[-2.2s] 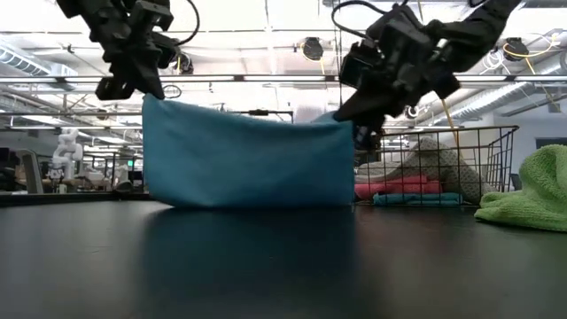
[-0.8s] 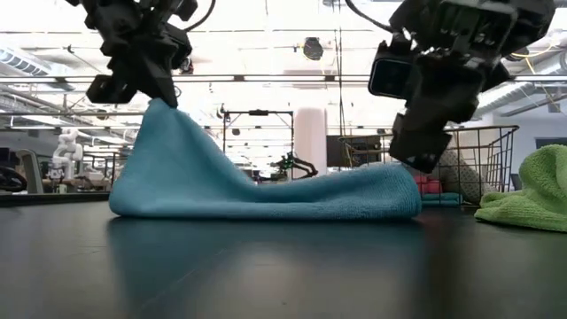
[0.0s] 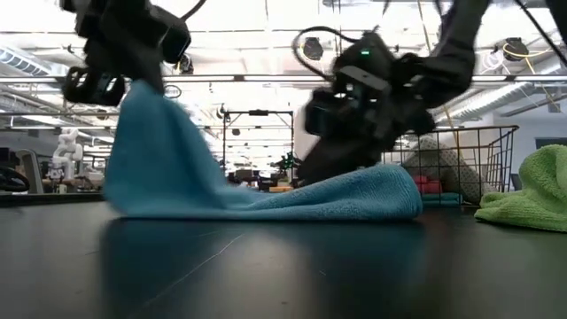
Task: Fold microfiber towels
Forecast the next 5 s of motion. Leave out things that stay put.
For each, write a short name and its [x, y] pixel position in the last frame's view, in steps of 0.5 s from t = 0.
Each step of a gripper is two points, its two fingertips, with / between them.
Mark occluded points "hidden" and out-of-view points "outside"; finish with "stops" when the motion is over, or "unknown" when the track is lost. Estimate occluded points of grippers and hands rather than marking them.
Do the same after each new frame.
blue microfiber towel: [237, 178] [232, 178] [237, 178] [273, 180] [286, 186] [287, 191] [292, 200] [292, 201] [283, 202] [259, 202] [263, 202]
robot's left gripper: [162, 91]/[162, 91] [156, 87]/[157, 86] [168, 82]/[169, 81] [203, 109]/[203, 109] [204, 142]/[204, 142] [206, 147]/[207, 146] [204, 149]/[214, 143] [195, 176]/[206, 170] [170, 217]/[182, 213] [142, 214]/[154, 211] [146, 213]/[158, 210]
robot's right gripper: [300, 175]/[299, 192] [279, 195]/[276, 208] [287, 201]/[286, 203] [314, 140]/[314, 141] [328, 159]/[328, 159] [321, 158]/[321, 158] [325, 174]/[324, 170] [335, 177]/[335, 173] [364, 187]/[362, 183] [360, 184]/[357, 185] [360, 200]/[360, 201]

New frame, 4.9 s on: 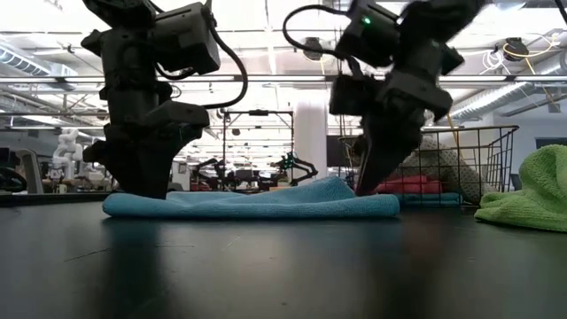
blue microfiber towel: [258, 202] [276, 203] [270, 204] stops
robot's left gripper: [145, 213]/[158, 211] [148, 213]/[160, 210] [159, 200]/[171, 195] [176, 129]/[182, 119] [152, 167]/[151, 162] [149, 173]/[147, 169] [140, 175]/[137, 172] [131, 200]/[125, 200] [137, 201]/[132, 201] [139, 200]/[135, 200] [177, 176]/[185, 171]
robot's right gripper: [363, 192]/[361, 194] [438, 233]/[438, 233] [386, 151]/[386, 151] [389, 132]/[388, 132] [417, 150]/[401, 155] [434, 173]/[412, 174] [430, 207]/[408, 206] [428, 208]/[407, 207] [414, 181]/[398, 182] [421, 189]/[404, 191] [392, 172]/[390, 175]

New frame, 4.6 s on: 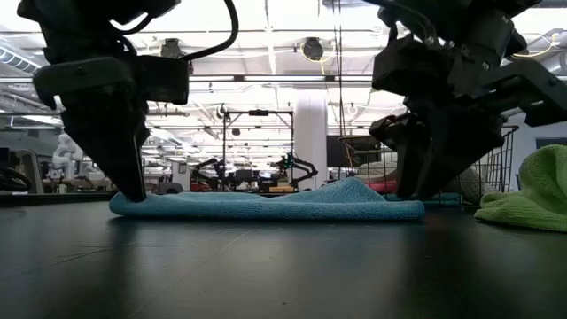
robot's left gripper: [141, 200]/[138, 199] [185, 175]/[194, 170] [209, 174]/[221, 169] [210, 174]/[222, 170] [216, 171]/[228, 166] [218, 170]/[230, 165] [217, 170]/[229, 165] [218, 170]/[230, 165] [243, 155]/[255, 148] [257, 159]/[267, 151] [277, 217]/[288, 208]
robot's right gripper: [422, 196]/[405, 197] [393, 177]/[391, 179] [348, 160]/[350, 162] [356, 171]/[356, 171] [353, 186]/[353, 186] [347, 203]/[347, 203] [333, 188]/[333, 188] [341, 187]/[341, 187] [328, 218]/[328, 218] [325, 222]/[325, 222] [329, 210]/[329, 210]

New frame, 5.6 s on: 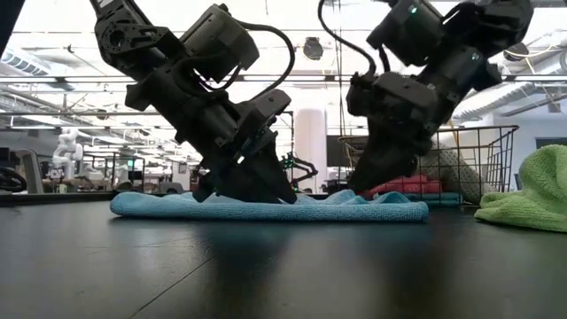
blue microfiber towel: [269, 207] [270, 207] [269, 207] [270, 207] [270, 202] [270, 201] [273, 203] [268, 206] [268, 206] [264, 206] [257, 207]
robot's left gripper: [277, 215]/[288, 206] [278, 214]/[289, 206] [278, 214]/[289, 205] [278, 214]/[289, 206] [275, 165]/[285, 155] [247, 152]/[256, 144] [247, 152]/[257, 143] [247, 152]/[257, 143] [231, 162]/[241, 158] [215, 206]/[226, 205] [212, 207]/[223, 207]
robot's right gripper: [352, 188]/[353, 193] [328, 174]/[331, 183] [348, 195]/[351, 203] [343, 193]/[346, 198] [336, 186]/[336, 186] [344, 155]/[344, 155] [370, 177]/[370, 177] [370, 175]/[371, 176] [380, 175]/[379, 178] [372, 187]/[371, 188] [387, 227]/[387, 227]

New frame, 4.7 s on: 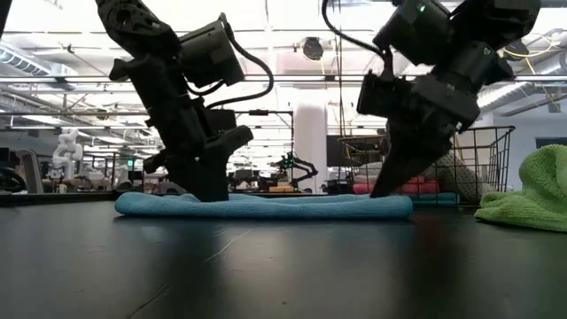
blue microfiber towel: [263, 206] [267, 207] [280, 207] stops
robot's left gripper: [214, 207]/[225, 206] [205, 210]/[216, 210] [219, 203]/[230, 201] [235, 186]/[246, 181] [233, 176]/[244, 170] stops
robot's right gripper: [375, 198]/[375, 198] [404, 231]/[404, 231] [400, 212]/[400, 212] [374, 194]/[374, 194] [363, 164]/[364, 169] [343, 72]/[346, 89] [356, 113]/[359, 125] [369, 186]/[370, 189] [364, 192]/[369, 193] [376, 217]/[382, 215] [379, 221]/[386, 220]

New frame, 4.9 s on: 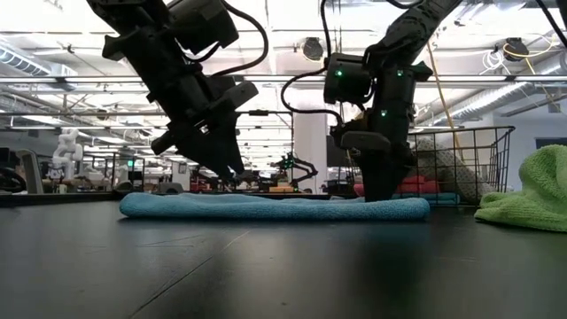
blue microfiber towel: [275, 206] [286, 205] [297, 204] [307, 203] [305, 204] [302, 206] [300, 206] [292, 206] [294, 205] [304, 205] [307, 205]
robot's left gripper: [231, 175]/[243, 170] [231, 174]/[243, 170] [231, 174]/[243, 170] [232, 174]/[243, 170] [232, 174]/[243, 170] [232, 174]/[243, 170] [232, 174]/[244, 169] [232, 174]/[244, 169] [229, 178]/[240, 172] [192, 198]/[202, 197] [191, 222]/[202, 221]
robot's right gripper: [378, 221]/[387, 220] [381, 219]/[381, 219] [386, 176]/[386, 176] [385, 191]/[385, 191] [381, 195]/[386, 195] [369, 199]/[376, 199] [374, 213]/[379, 212] [372, 214]/[375, 214] [374, 211]/[375, 212] [378, 199]/[378, 199] [378, 198]/[378, 198]

